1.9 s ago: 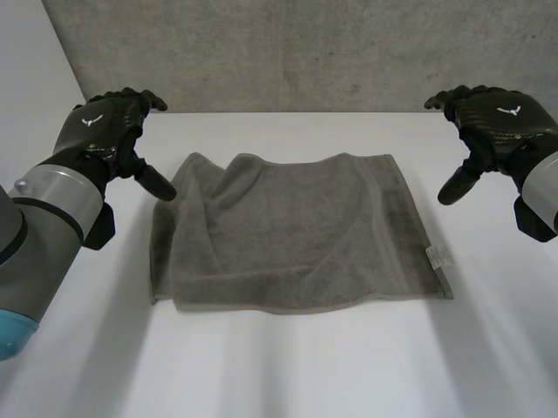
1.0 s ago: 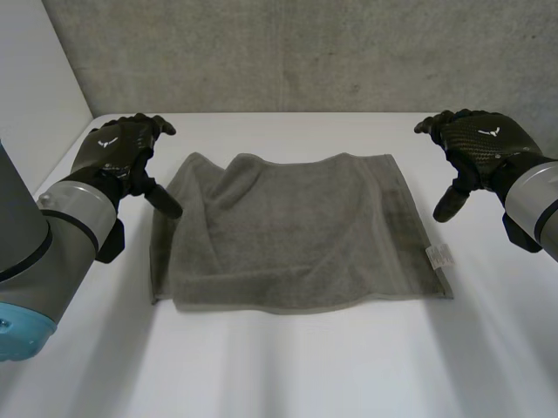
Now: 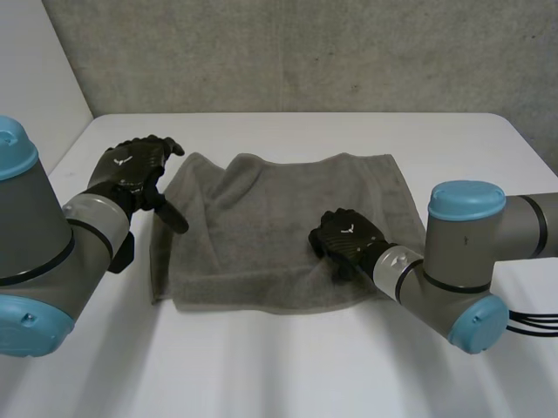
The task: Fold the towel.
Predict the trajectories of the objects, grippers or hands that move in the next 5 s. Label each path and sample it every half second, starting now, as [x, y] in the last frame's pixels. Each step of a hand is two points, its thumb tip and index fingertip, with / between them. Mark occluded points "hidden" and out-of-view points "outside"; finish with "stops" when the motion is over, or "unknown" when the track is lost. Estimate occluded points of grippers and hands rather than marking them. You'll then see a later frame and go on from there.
grey towel: [294, 233] [371, 96] [379, 318] [371, 293] [334, 249] [309, 203] [306, 280] stops
left robot hand: [183, 228]/[181, 153] [180, 226]/[179, 151] [180, 227]/[179, 152] [180, 228]/[179, 152] [180, 228]/[179, 152] [182, 229]/[180, 154] [182, 230]/[180, 156] [177, 195]/[172, 112] [175, 176]/[169, 89] [220, 256]/[229, 185] [231, 264]/[239, 230]
right robot hand: [338, 277]/[317, 251] outside [361, 240]/[321, 157] [330, 232]/[312, 205] [329, 248]/[295, 211] [340, 156]/[306, 106] [382, 195]/[354, 104] [457, 172]/[457, 85] [452, 169]/[450, 80] [401, 253]/[352, 185] [377, 273]/[337, 244]

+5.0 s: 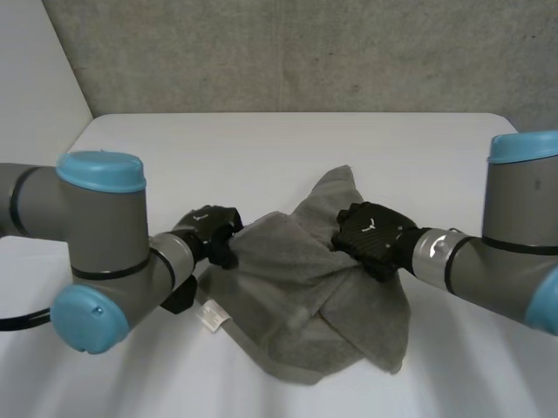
grey towel: [310, 281] [312, 283] [317, 285] [298, 290] [287, 272] [285, 239] [287, 220] [294, 221] [287, 218] [269, 216] [283, 222]
left robot hand: [231, 264]/[239, 230] [228, 288]/[239, 248] [227, 319]/[241, 272] [201, 275]/[213, 245] [183, 258]/[195, 234] [175, 270]/[190, 242] [168, 266]/[184, 236] [161, 240]/[175, 210] [141, 215]/[153, 190] [102, 198]/[112, 179] [117, 213]/[130, 192]
right robot hand: [377, 273]/[337, 244] [422, 199]/[354, 139] [344, 254]/[293, 218] [342, 247]/[299, 222] [359, 245]/[320, 218] [376, 254]/[340, 220] [387, 276]/[355, 227] [383, 303]/[357, 236] [359, 284]/[347, 233] [375, 277]/[362, 230] [418, 249]/[401, 210]

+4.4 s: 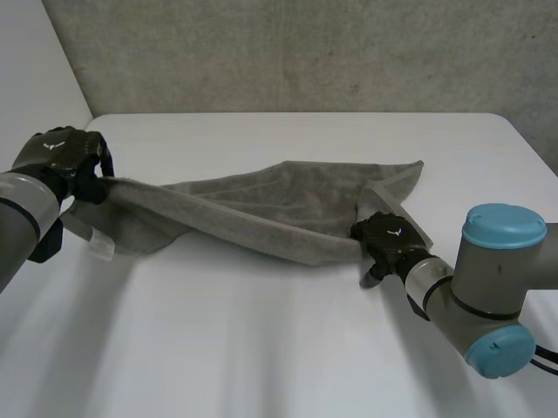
grey towel: [266, 214] [280, 221] [294, 228] [306, 233] [313, 234] [320, 234] [327, 231] [327, 231] [330, 230] [340, 231] [349, 245]
left robot hand: [99, 195]/[109, 177] [114, 210]/[126, 189] [128, 224]/[143, 202] [145, 235]/[162, 208] [172, 228]/[186, 191] [192, 223]/[205, 173] [183, 246]/[200, 185] [175, 280]/[191, 241] [167, 269]/[179, 246] [157, 267]/[168, 249] [162, 272]/[173, 254]
right robot hand: [366, 282]/[355, 234] [410, 255]/[393, 214] [453, 227]/[431, 193] [484, 206]/[458, 176] [461, 206]/[436, 172] [450, 203]/[426, 159] [484, 210]/[457, 142] [502, 254]/[474, 204] [503, 243]/[477, 215] [542, 226]/[522, 203] [554, 275]/[526, 219]

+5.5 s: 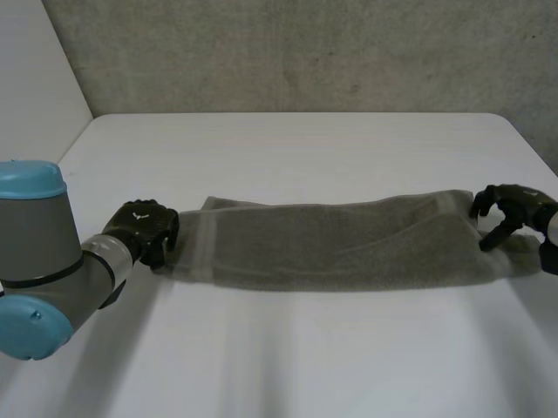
grey towel: [349, 245] [349, 245] [362, 253] [371, 259] [371, 259] [359, 261] [347, 270] [344, 271] [344, 271] [344, 270] [340, 265]
left robot hand: [157, 265]/[171, 246] [158, 268]/[169, 250] [165, 273]/[177, 253] [180, 280]/[193, 255] [192, 276]/[205, 253] [168, 276]/[186, 252] [177, 254]/[202, 199] [186, 257]/[210, 199] [193, 267]/[213, 217] [195, 270]/[212, 227] [179, 242]/[194, 208]
right robot hand: [485, 246]/[473, 214] [532, 239]/[504, 223] [547, 268]/[523, 236] [548, 285]/[527, 243] [524, 277]/[506, 244] [512, 261]/[488, 234] [498, 229]/[465, 169] [480, 222]/[447, 171] [461, 222]/[432, 192] [449, 223]/[423, 209] [464, 226]/[438, 210]

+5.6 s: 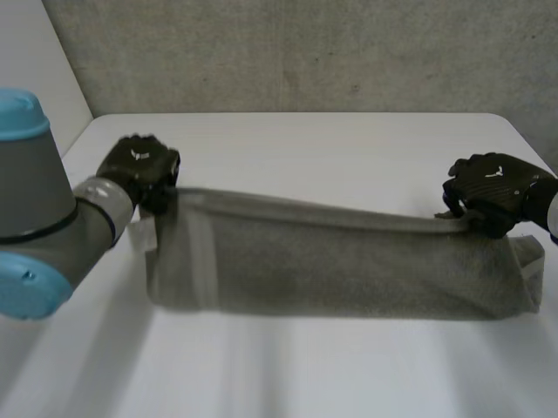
grey towel: [336, 259] [301, 13] [323, 150] [340, 232] [345, 235] [343, 239] [341, 243] [339, 245] [337, 243] [334, 241] [333, 239]
left robot hand: [160, 207]/[173, 185] outside outside [158, 256]/[174, 226] [152, 256]/[168, 227] [141, 246]/[157, 219] [130, 237]/[147, 210] [129, 235]/[147, 204] [142, 244]/[163, 200] [156, 254]/[179, 196] [168, 264]/[190, 198]
right robot hand: [482, 229]/[456, 211] outside outside [491, 280]/[461, 240] [522, 270]/[496, 235] [529, 243]/[506, 215] [536, 216]/[516, 196] [538, 207]/[517, 186] [531, 224]/[505, 191] [524, 242]/[493, 196] [517, 258]/[485, 215]

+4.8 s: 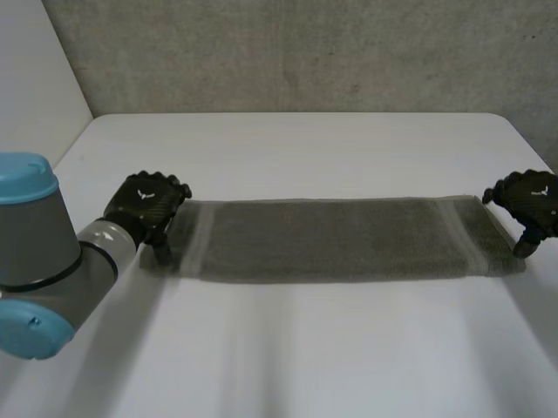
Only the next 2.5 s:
grey towel: [333, 239] [333, 239] [384, 242] [331, 246] [324, 246] [324, 246]
left robot hand: [165, 259]/[188, 194] [173, 270]/[194, 203] [168, 266]/[187, 197] [163, 265]/[182, 194] [194, 256]/[212, 183] [254, 260]/[270, 191]
right robot hand: [520, 253]/[486, 199] [512, 266]/[483, 239] outside [298, 222]/[264, 184] [332, 255]/[294, 205] [406, 276]/[372, 223]

